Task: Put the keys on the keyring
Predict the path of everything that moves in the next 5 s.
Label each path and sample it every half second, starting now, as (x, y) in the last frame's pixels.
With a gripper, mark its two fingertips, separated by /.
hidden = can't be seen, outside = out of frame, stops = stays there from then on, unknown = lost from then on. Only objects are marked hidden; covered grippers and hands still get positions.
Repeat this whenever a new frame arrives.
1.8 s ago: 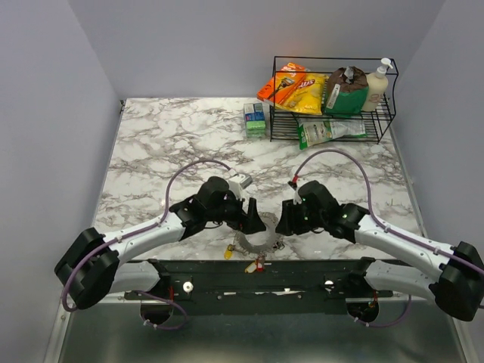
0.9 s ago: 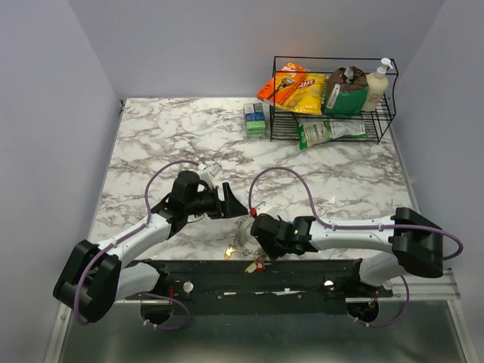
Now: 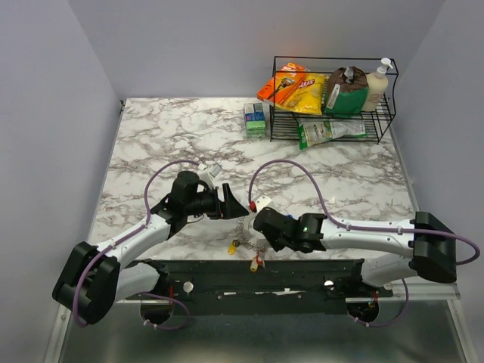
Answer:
large metal keyring disc with tagged keys: (259, 232) (259, 232) (259, 231) (256, 229) (243, 231) (229, 230) (233, 222) stops
robot's left gripper: (235, 211)/(248, 211) (235, 212)/(247, 213) (233, 215)/(246, 216) (231, 215)/(245, 215) (222, 209)/(238, 209) (210, 204)/(228, 204) (214, 206)/(232, 206) (226, 207)/(241, 208) (226, 206)/(242, 207) (224, 182)/(242, 188) (232, 197)/(244, 209)
robot's right gripper: (272, 237)/(272, 237) (267, 244)/(277, 234) (270, 248)/(278, 239) (274, 240)/(274, 240) (267, 241)/(267, 241) (254, 235)/(254, 235) (256, 221)/(256, 221) (261, 220)/(261, 220) (260, 224)/(260, 224) (258, 219)/(258, 219) (259, 218)/(259, 218)

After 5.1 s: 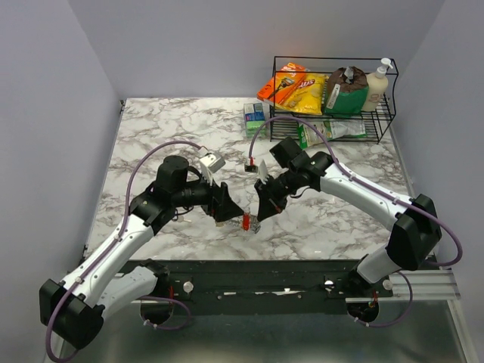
large metal keyring disc with tagged keys: (237, 222) (243, 225) (248, 227) (247, 228) (247, 231) (247, 228) (245, 227) (238, 224) (238, 229) (248, 244) (253, 248)
robot's left gripper: (232, 199)/(244, 211) (237, 204)/(248, 218) (239, 203)/(250, 216) (240, 202)/(250, 216) (247, 206)/(251, 215) (253, 216)/(254, 218) (250, 214)/(250, 214) (245, 213)/(245, 213) (241, 212)/(241, 212) (240, 212)/(240, 212) (245, 212)/(246, 214)
robot's right gripper: (258, 218)/(258, 218) (259, 220)/(259, 220) (256, 218)/(256, 218) (255, 218)/(255, 218) (257, 218)/(257, 218) (256, 215)/(256, 215) (254, 211)/(254, 211) (251, 208)/(251, 208) (250, 206)/(250, 206) (251, 203)/(251, 203) (264, 205)/(264, 205)

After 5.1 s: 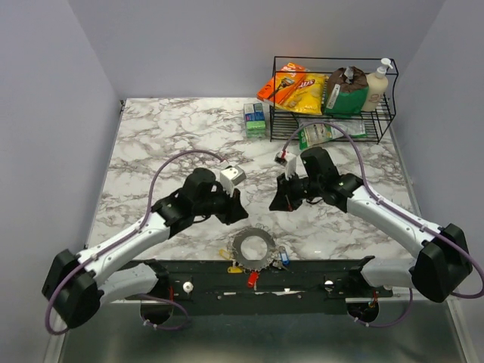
large metal keyring disc with tagged keys: (253, 248) (253, 248) (254, 247) (256, 234) (255, 216) (251, 216) (247, 209) (246, 203) (255, 208) (260, 218) (259, 221)
robot's left gripper: (247, 214)/(249, 215) (263, 236)/(263, 236) (261, 242)/(261, 242) (260, 224)/(260, 224) (250, 209)/(250, 209) (243, 218)/(243, 218) (244, 207)/(244, 207) (255, 196)/(255, 196) (265, 208)/(265, 208) (257, 227)/(257, 227) (254, 213)/(262, 219)
robot's right gripper: (270, 207)/(270, 207) (281, 205)/(288, 204) (278, 213)/(286, 211) (278, 217)/(287, 216) (278, 216)/(286, 215) (270, 201)/(279, 200) (256, 223)/(263, 222) (252, 230)/(259, 229) (276, 194)/(285, 193) (281, 206)/(290, 205) (284, 217)/(290, 216)

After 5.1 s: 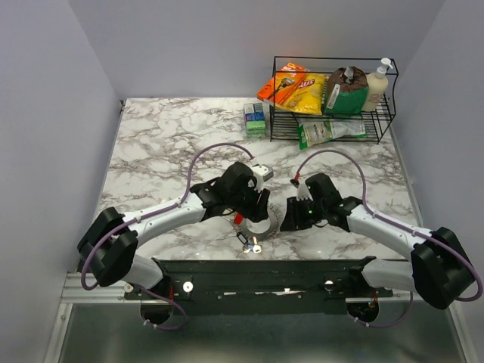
robot's left gripper: (258, 209)/(267, 216) (261, 208)/(271, 214) (261, 211)/(270, 218) (262, 219)/(270, 225) (274, 219)/(280, 224) (265, 216)/(271, 221) (260, 200)/(267, 205) (259, 200)/(266, 205) (258, 202)/(265, 207) (257, 200)/(264, 206) (255, 196)/(260, 204)
robot's right gripper: (281, 229)/(286, 227) (276, 232)/(280, 232) (275, 230)/(280, 230) (276, 219)/(283, 218) (289, 217)/(298, 218) (281, 235)/(287, 234) (275, 237)/(281, 238) (273, 234)/(277, 236) (275, 233)/(275, 233) (274, 214)/(274, 214) (270, 208)/(270, 208)

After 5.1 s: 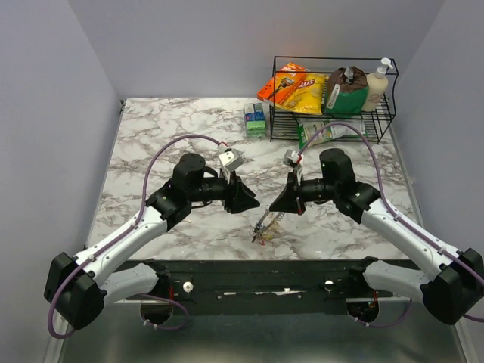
large metal keyring disc with tagged keys: (268, 222) (268, 220) (264, 217) (270, 217) (267, 217) (268, 213) (264, 217) (264, 224) (257, 226) (251, 218) (234, 199)
robot's left gripper: (256, 196)/(260, 203) (262, 193)/(264, 202) (269, 202)/(270, 208) (271, 200)/(271, 204) (267, 199)/(267, 205) (270, 197)/(270, 201) (271, 198)/(271, 198) (267, 206)/(267, 206) (260, 207)/(260, 207) (250, 203)/(250, 203) (231, 187)/(231, 187)
robot's right gripper: (270, 208)/(270, 208) (271, 204)/(271, 204) (272, 201)/(272, 201) (273, 201)/(273, 201) (273, 201)/(273, 201) (273, 201)/(273, 201) (273, 201)/(273, 201) (268, 211)/(268, 211) (264, 212)/(264, 209) (264, 214)/(263, 203) (258, 220)/(257, 208)

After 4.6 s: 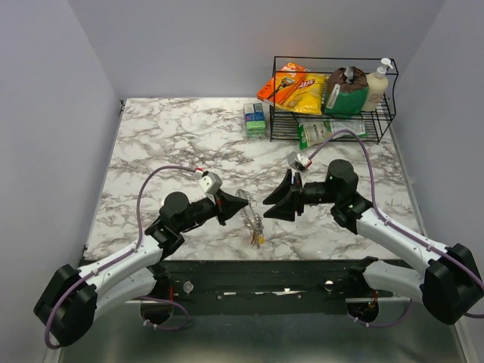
large metal keyring disc with tagged keys: (250, 216) (230, 195) (211, 174) (199, 156) (198, 152) (203, 155) (200, 161) (216, 176) (228, 175) stops
key with black tag: hidden hidden hidden (178, 217) (178, 217) hidden (194, 235) (223, 236) (250, 230) (289, 218) (302, 200)
robot's left gripper: (248, 200)/(248, 200) (227, 185)/(227, 185) (207, 159)/(207, 159) (198, 139)/(198, 139) (194, 136)/(194, 136) (195, 137)/(195, 137) (196, 137)/(196, 137) (201, 139)/(201, 139) (203, 150)/(203, 150) (232, 161)/(232, 161) (240, 173)/(240, 173)
robot's right gripper: (264, 215)/(263, 203) (252, 228)/(251, 216) (215, 242)/(215, 231) (180, 229)/(187, 216) (168, 217)/(178, 206) (173, 221)/(173, 220) (197, 232)/(197, 232) (226, 243)/(226, 243) (255, 229)/(255, 229) (295, 216)/(295, 216) (307, 195)/(307, 195)

